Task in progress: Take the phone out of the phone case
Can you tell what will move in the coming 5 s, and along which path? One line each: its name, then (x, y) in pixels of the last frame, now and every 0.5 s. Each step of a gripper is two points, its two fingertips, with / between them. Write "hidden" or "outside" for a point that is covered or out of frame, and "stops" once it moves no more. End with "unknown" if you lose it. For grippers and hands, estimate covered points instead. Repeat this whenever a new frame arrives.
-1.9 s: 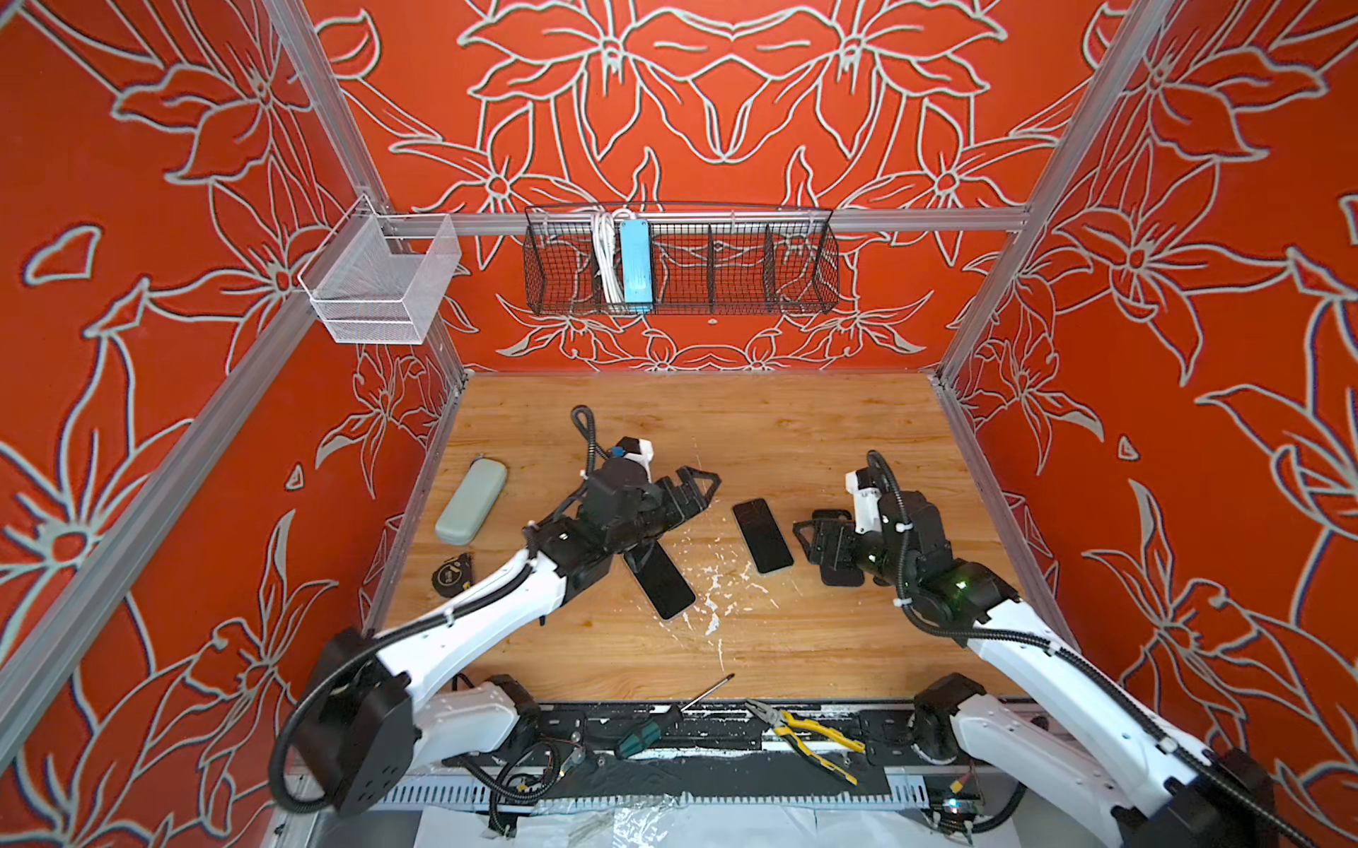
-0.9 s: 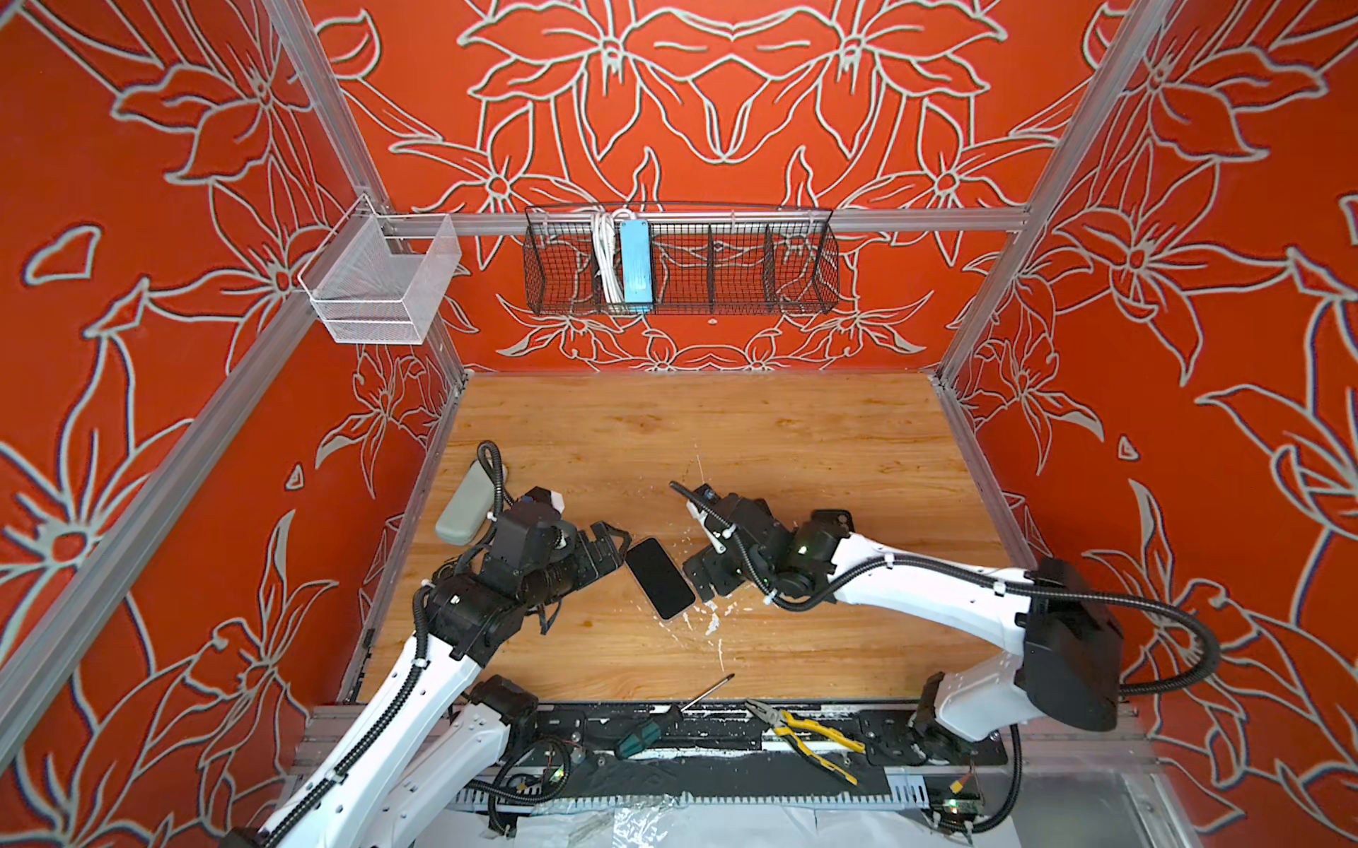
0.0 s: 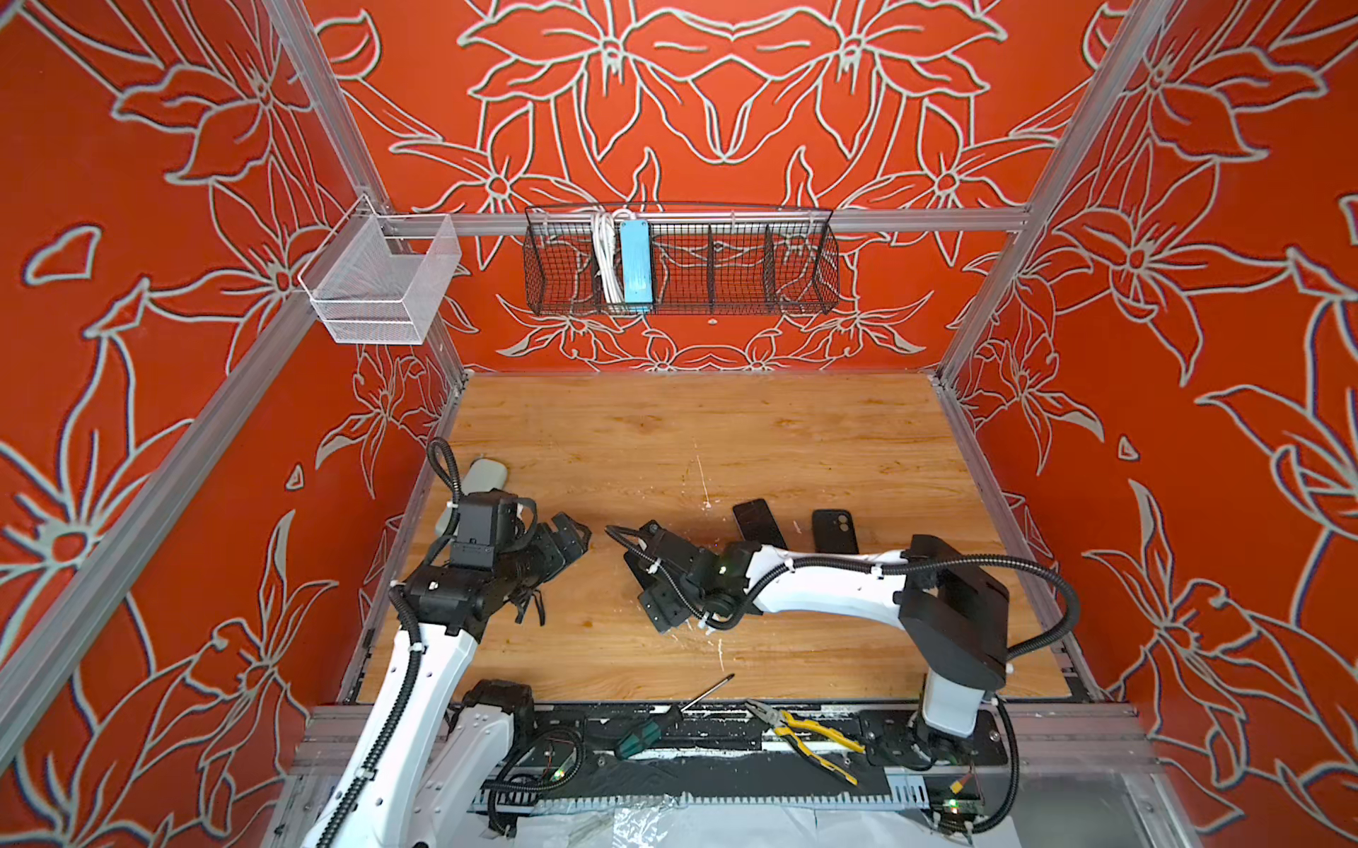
robot's left gripper: (546, 567)/(588, 533) (551, 560)/(589, 525) (553, 554)/(588, 518) (556, 557)/(591, 520) (569, 579)/(599, 539) (582, 589)/(606, 548) (582, 587)/(607, 547) (582, 588)/(607, 547) (582, 588)/(607, 547) stops

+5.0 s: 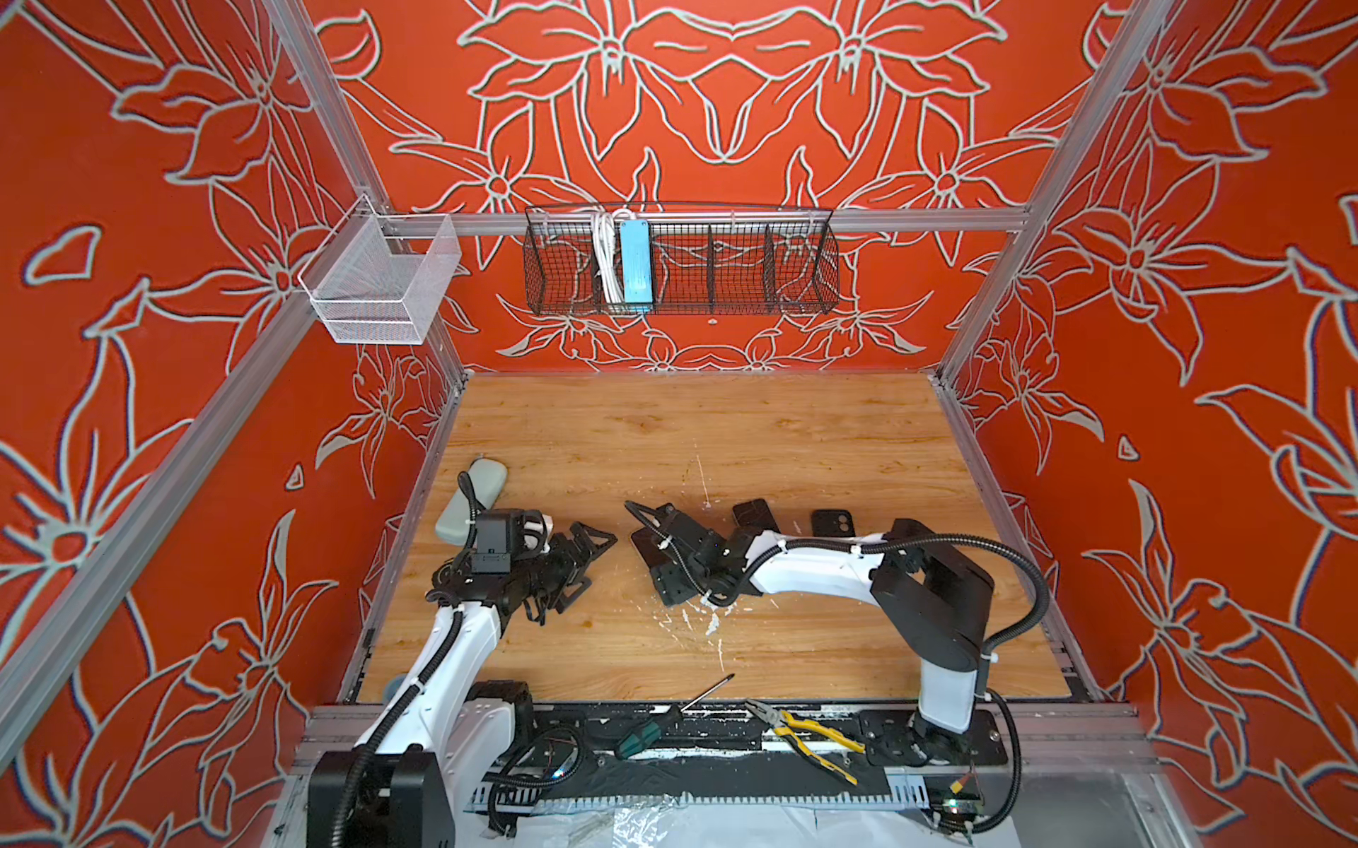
black phone in pale pink case: (662, 564) (655, 553) (649, 549) (651, 551) (651, 549) (651, 546) (651, 535) (667, 501) (684, 471) (691, 461) (692, 460)
robot's left gripper: (591, 580)/(614, 541) (614, 580)/(639, 545) (623, 550)/(637, 531) (627, 540)/(634, 530) (631, 536)/(636, 529) (635, 533)/(636, 530) (634, 522)/(635, 519) (646, 485)/(647, 482) (663, 456)/(664, 453) stops
robot's right gripper: (653, 578)/(686, 563) (647, 570)/(680, 555) (641, 569)/(674, 554) (643, 573)/(675, 558) (641, 572)/(673, 557) (642, 570)/(674, 556) (657, 557)/(689, 549) (693, 534)/(715, 538) (713, 514)/(725, 523) (706, 499)/(715, 507) (699, 487)/(703, 492)

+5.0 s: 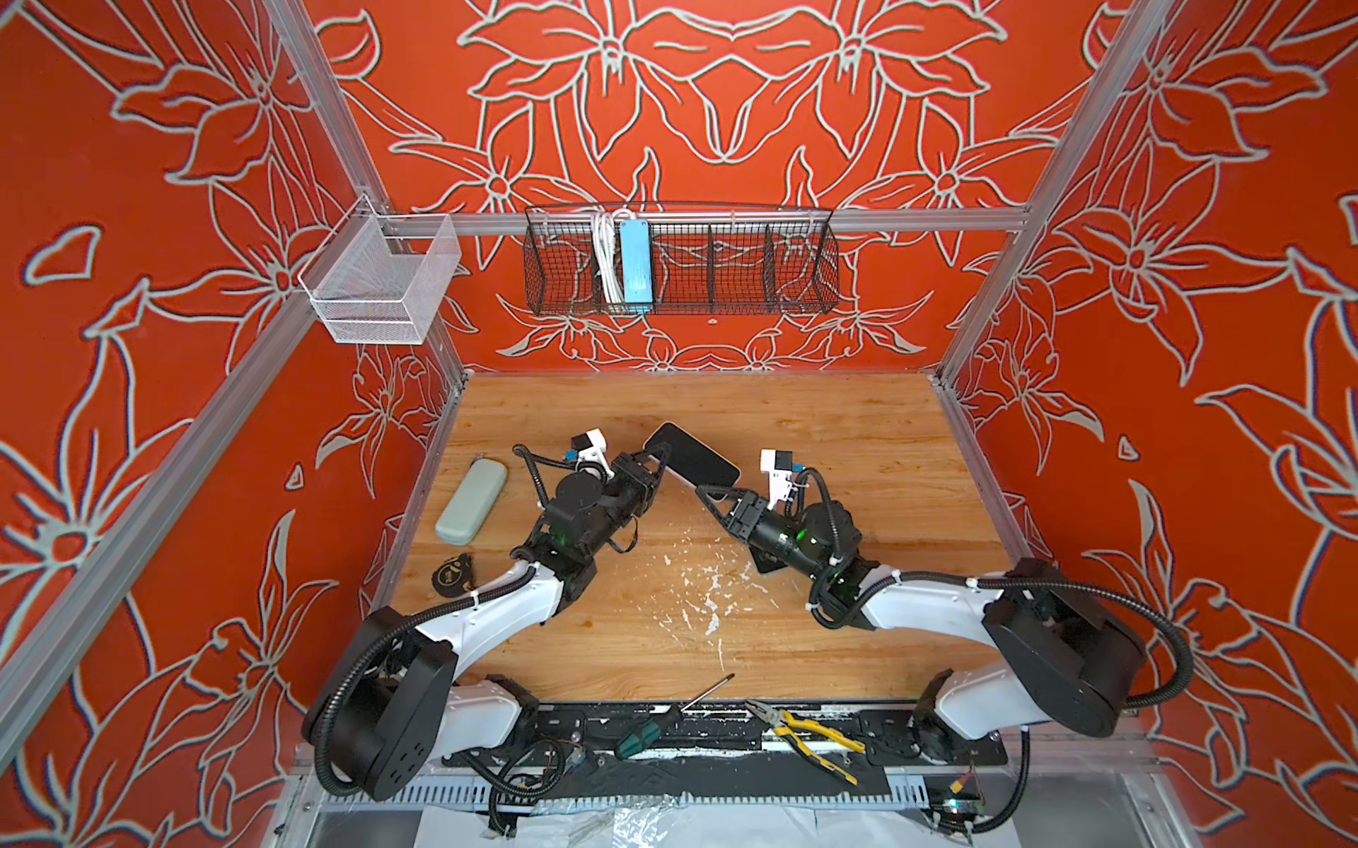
robot's right gripper: (699, 487)/(703, 492) (701, 490)/(703, 492) (707, 487)/(708, 488) (705, 487)/(708, 487) (708, 490)/(712, 489) (708, 511)/(715, 510) (718, 509)/(724, 512) (719, 497)/(724, 500) stops

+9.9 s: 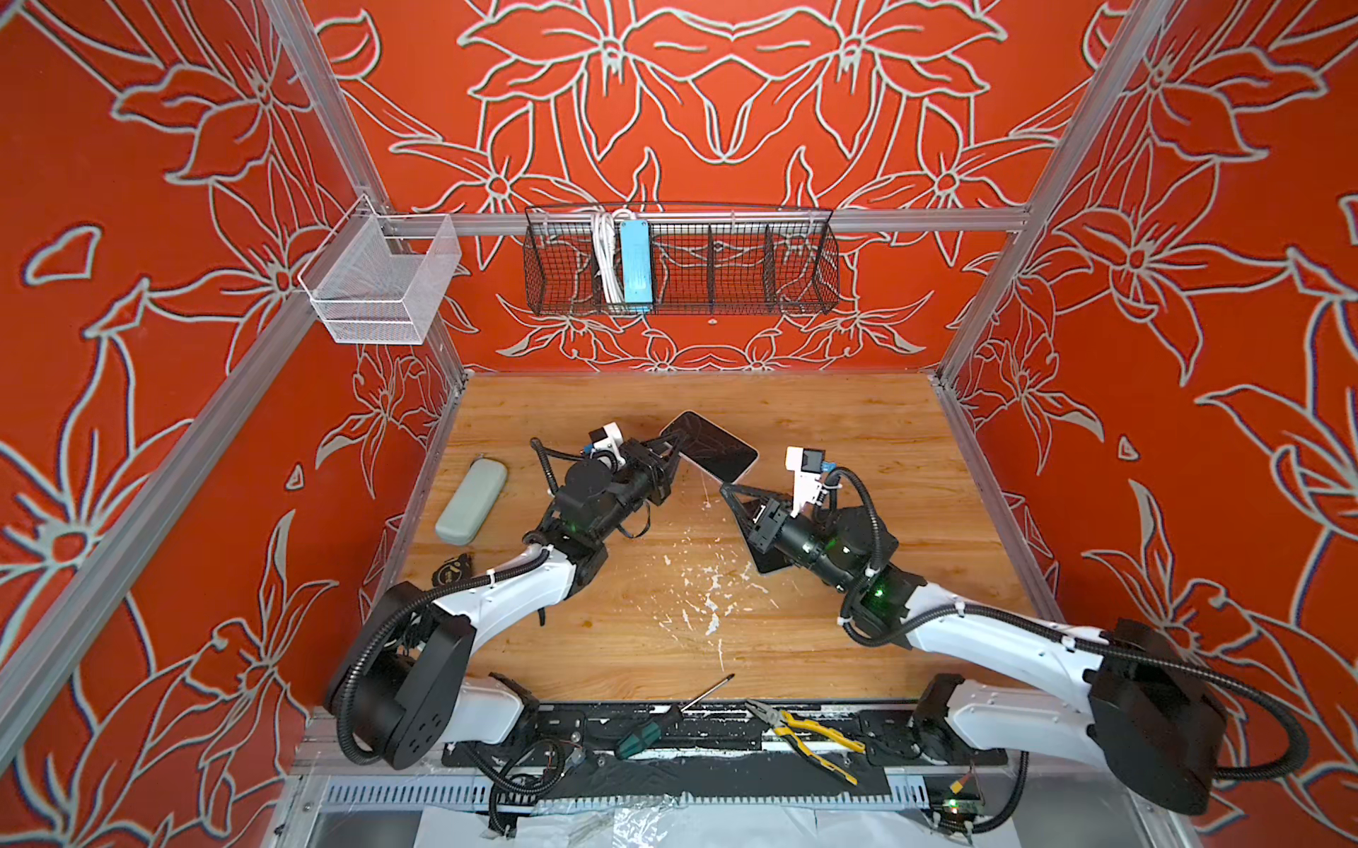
black phone in pale pink case: (709, 447) (709, 449) (726, 452) (726, 452) (705, 420) (694, 439) (685, 456) (686, 461) (687, 466) (686, 470) (686, 479)
robot's left gripper: (686, 438)/(686, 435) (686, 438)/(686, 435) (700, 436)/(700, 433) (700, 434)/(700, 431) (686, 397)/(686, 395) (686, 405)/(687, 404) (682, 425)/(683, 426) (683, 430)/(684, 431) (684, 432)/(684, 433) (684, 436)/(685, 438) (690, 443)/(690, 444)
robot's right gripper: (721, 489)/(723, 488) (719, 492)/(721, 491) (717, 501)/(719, 500) (725, 508)/(730, 505) (744, 521)/(761, 504) (730, 516)/(746, 490) (712, 518)/(722, 492) (706, 518)/(712, 494) (698, 525)/(700, 511) (693, 529)/(694, 523) (683, 541)/(683, 536)

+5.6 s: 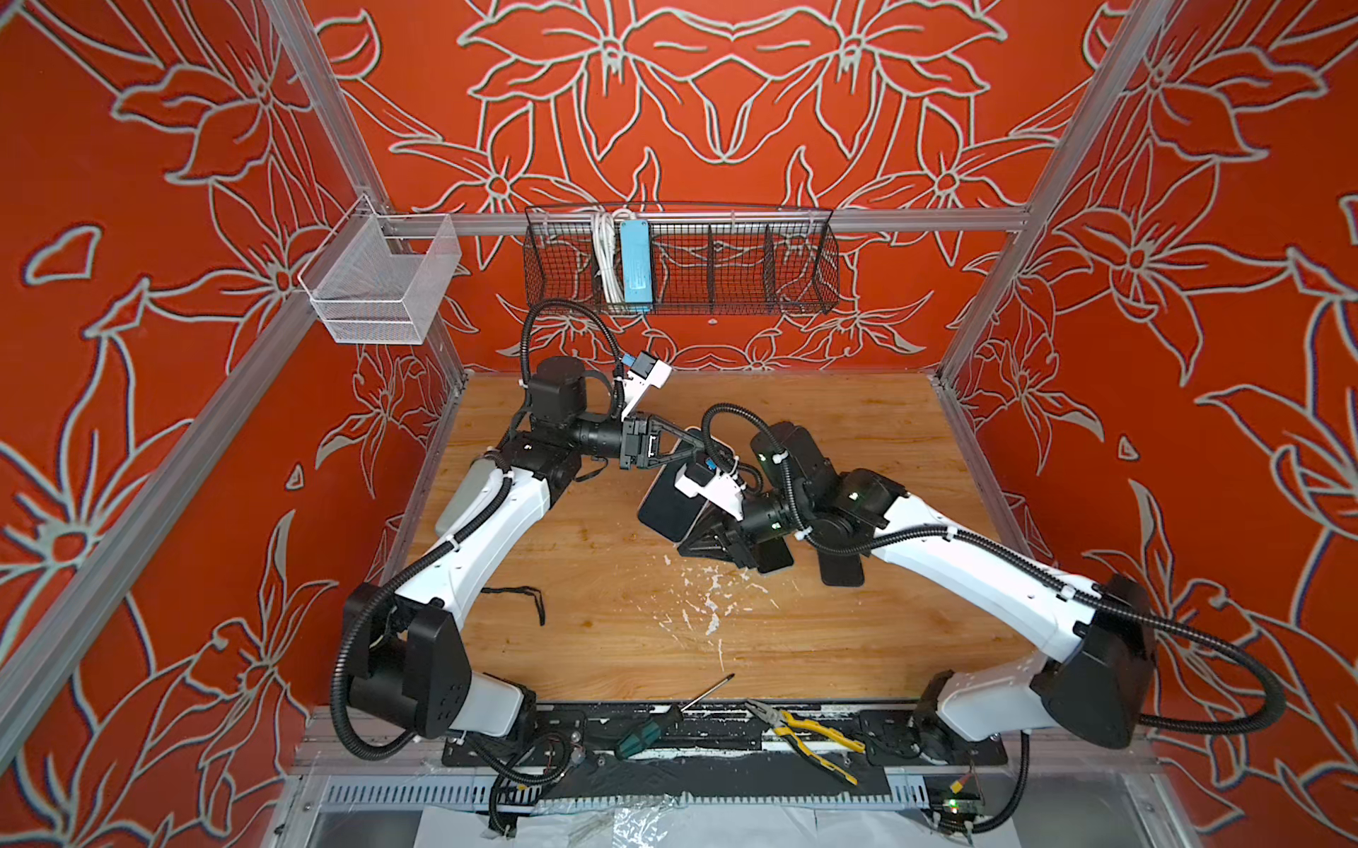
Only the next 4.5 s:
robot's left gripper: (703, 447)/(703, 448) (711, 444)/(711, 445) (711, 440)/(712, 441) (709, 437)/(710, 438) (707, 431)/(708, 432) (708, 426)/(709, 426) stops

